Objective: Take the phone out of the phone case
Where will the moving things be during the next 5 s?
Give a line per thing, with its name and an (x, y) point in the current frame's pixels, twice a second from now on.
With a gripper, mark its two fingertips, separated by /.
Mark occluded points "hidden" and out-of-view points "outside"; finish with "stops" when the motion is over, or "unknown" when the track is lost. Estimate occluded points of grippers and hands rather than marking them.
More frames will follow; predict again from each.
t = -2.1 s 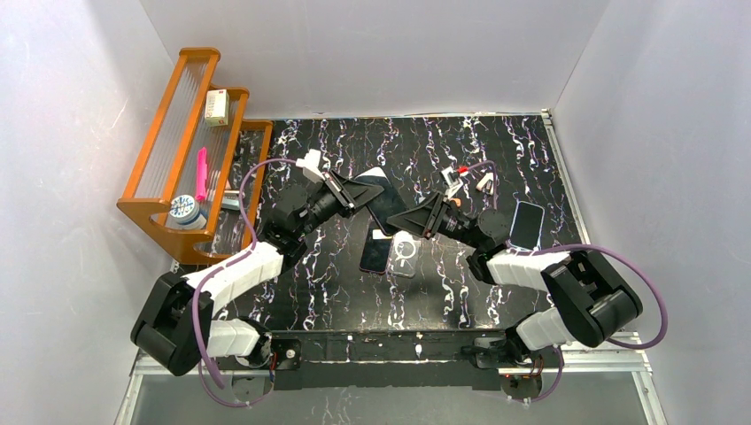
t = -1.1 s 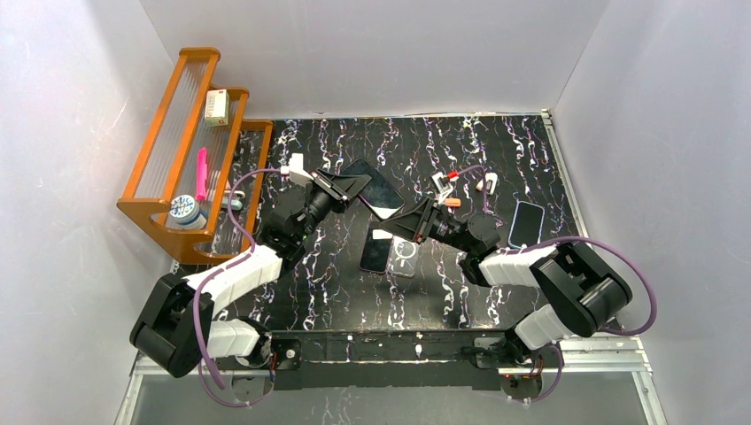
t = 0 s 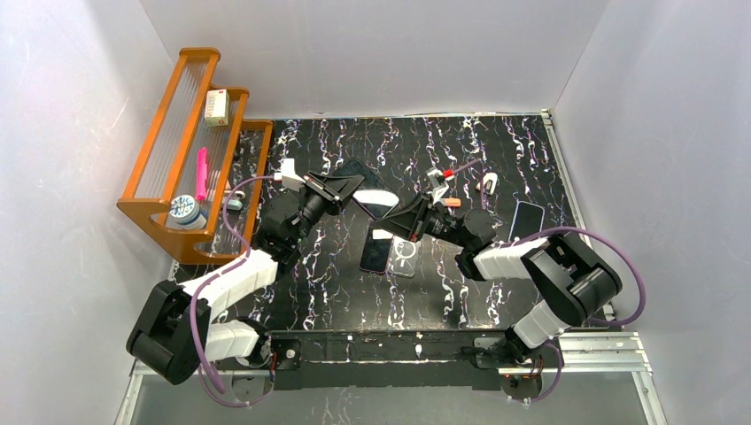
black smartphone: (367, 190) (368, 190) (359, 186) (361, 201) (362, 205) (363, 202) (363, 199) (364, 195) (364, 191) (365, 187) (372, 190)
black phone case: (367, 190) (368, 190) (359, 186) (361, 201) (362, 205) (363, 202) (363, 199) (364, 195) (364, 191) (365, 187) (372, 190)
robot's left gripper: (361, 178)/(362, 177) (362, 177)/(362, 175) (358, 172)/(359, 171) (365, 189)/(365, 189) (367, 194)/(367, 194) (368, 190)/(368, 190) (369, 187)/(369, 188) (370, 184)/(370, 184) (370, 180)/(370, 180) (371, 175)/(371, 175) (379, 179)/(379, 179)
robot's right gripper: (376, 222)/(376, 221) (375, 224)/(376, 221) (381, 235)/(385, 225) (380, 244)/(382, 226) (379, 245)/(377, 229) (375, 238)/(374, 232) (373, 235)/(372, 229) (373, 230)/(372, 224) (374, 224)/(374, 220) (372, 219)/(372, 216) (374, 214)/(374, 210)

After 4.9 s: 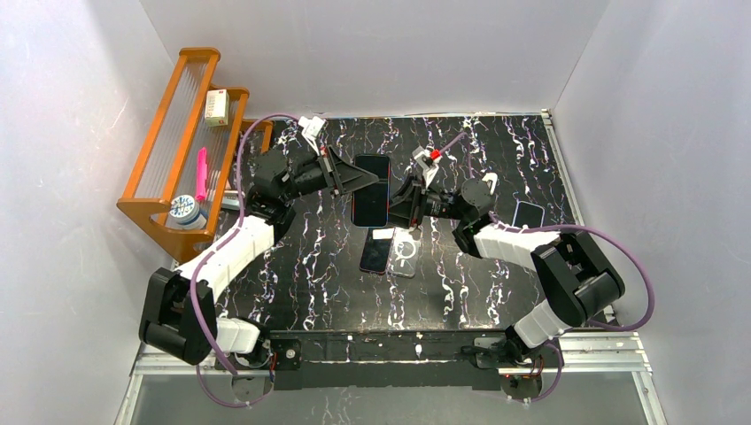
black smartphone: (371, 190) (378, 191) (385, 192) (391, 206) (398, 215) (400, 216) (402, 216) (405, 217) (408, 217) hidden hidden
black phone case: (371, 190) (378, 191) (385, 192) (391, 206) (398, 215) (400, 215) (402, 215) (407, 215) (411, 212) (419, 196) (428, 195)
robot's left gripper: (378, 179)/(378, 179) (386, 184)/(387, 183) (388, 195)/(399, 190) (367, 199)/(390, 199) (369, 216)/(394, 227) (382, 219)/(399, 229) (383, 218)/(394, 226) (386, 219)/(392, 224) (391, 223)/(391, 223) (381, 232)/(381, 232) (351, 237)/(351, 238)
robot's right gripper: (373, 214)/(373, 210) (377, 217)/(377, 216) (383, 216)/(383, 215) (389, 229)/(391, 230) (391, 233)/(393, 234) (391, 232)/(392, 233) (390, 232)/(392, 234) (392, 234)/(394, 235) (393, 232)/(396, 233) (401, 221)/(403, 223) (422, 206)/(424, 207)

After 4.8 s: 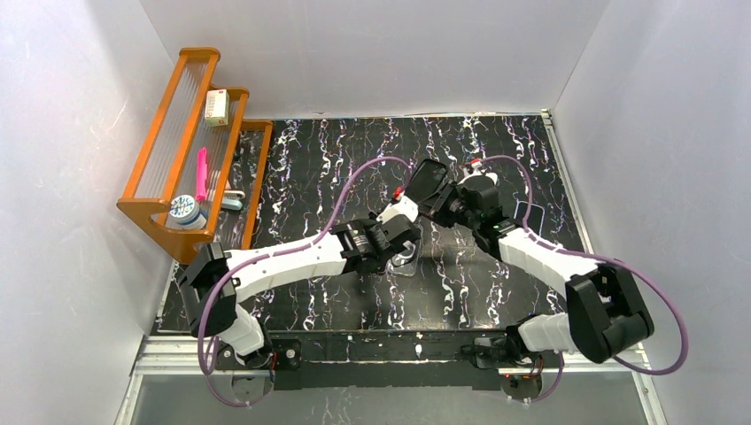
black smartphone: hidden hidden (355, 252) (354, 252) (346, 246) (341, 241) (341, 239) (341, 239) (344, 242) stops
black phone case: (425, 184) (435, 218) (442, 243) (442, 252) (439, 255) (437, 256) (434, 256) stops
robot's left gripper: (366, 237)/(366, 237) (340, 240)/(341, 240) (341, 242)/(342, 243) (342, 245)/(346, 249) (330, 229)/(353, 242) (311, 224)/(340, 226) (311, 231)/(339, 230) (318, 234)/(345, 232) (328, 241)/(353, 233) (337, 247)/(359, 236) (337, 244)/(360, 235)
robot's right gripper: (415, 205)/(417, 207) (429, 234)/(432, 236) (440, 262)/(443, 264) (439, 272)/(442, 274) (433, 271)/(443, 277) (434, 264)/(457, 273) (429, 255)/(452, 263) (424, 247)/(447, 254) (434, 235)/(461, 242) (441, 234)/(469, 242) (448, 236)/(478, 243)

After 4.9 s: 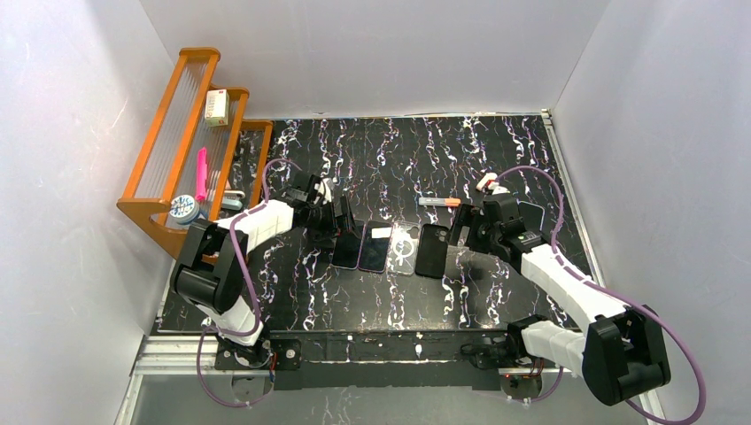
phone in light blue case: (527, 225) (527, 226) (527, 227) (527, 227) (521, 223) (508, 223) (488, 218) (468, 227) (453, 234) stops
grey marker with orange cap: (439, 202) (439, 202) (439, 202) (439, 202) (439, 202) (439, 202) (438, 202) (426, 201) (417, 200) stops
robot's left gripper: (337, 245)/(360, 236) (334, 238)/(360, 234) (304, 218)/(335, 217) (302, 222)/(333, 222) (302, 221)/(334, 221) (301, 222)/(333, 222) (307, 222)/(338, 222) (320, 222)/(349, 220) (320, 222)/(349, 222) stops
robot's right gripper: (447, 236)/(477, 244) (478, 221)/(509, 234) (520, 225)/(546, 246) (514, 218)/(540, 237) (501, 222)/(530, 233) (497, 220)/(524, 231) (473, 213)/(496, 223) (463, 206)/(463, 206) (449, 218)/(474, 226) (439, 229)/(467, 236) (440, 232)/(465, 236)

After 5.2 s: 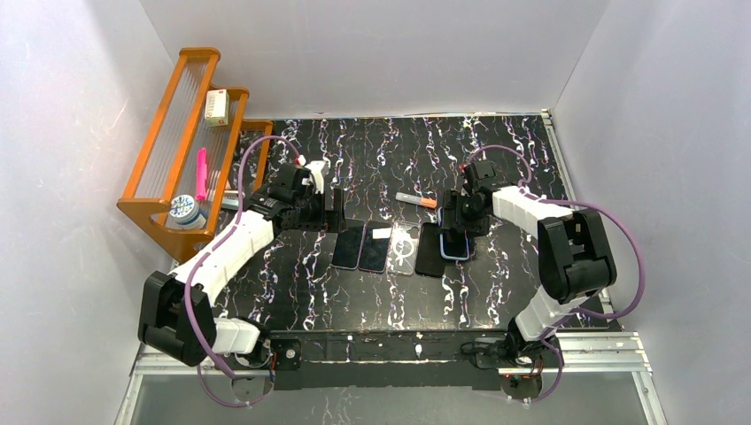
phone in light blue case: (454, 234) (452, 227) (426, 228) (395, 236) (382, 237) (377, 230) (374, 223) (370, 204) (371, 195) (383, 197) (387, 197)
robot's left gripper: (317, 225)/(347, 225) (325, 223)/(354, 222) (344, 216)/(369, 212) (353, 216)/(375, 210) (364, 226)/(379, 223) (376, 231)/(377, 231) (375, 220)/(376, 220) (366, 206)/(366, 205) (365, 195)/(365, 195) (374, 198)/(375, 197) (365, 201)/(372, 196)
robot's right gripper: (440, 231)/(465, 235) (439, 224)/(463, 226) (413, 234)/(431, 221) (389, 252)/(393, 224) (383, 253)/(379, 223) (382, 243)/(376, 212) (382, 236)/(384, 205) (388, 225)/(412, 198) (386, 208)/(403, 210) (385, 195)/(389, 198) (394, 198)/(395, 198)

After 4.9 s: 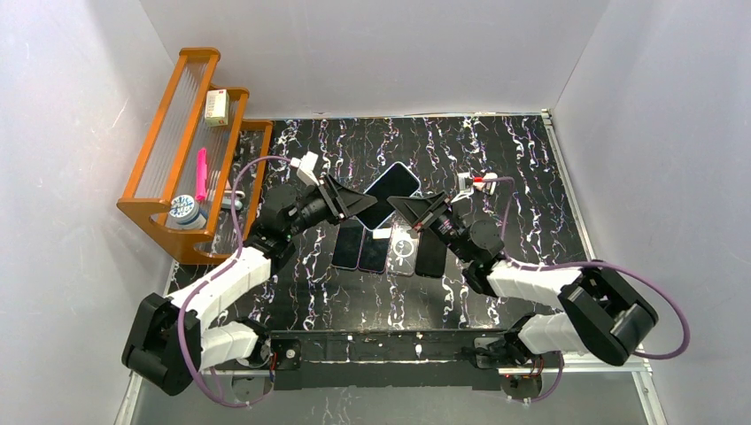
phone in light blue case: (387, 196) (381, 206) (376, 216) (374, 211) (376, 205) (377, 208) (377, 208) (377, 210) (377, 212) (374, 211) (373, 201)
robot's right gripper: (392, 196)/(392, 196) (399, 207)/(400, 206) (380, 215)/(380, 214) (379, 222)/(383, 212) (385, 243)/(389, 224) (387, 247)/(387, 230) (386, 247)/(385, 239) (387, 251)/(385, 236) (386, 249)/(385, 242) (384, 247)/(382, 240) (381, 234)/(381, 228)

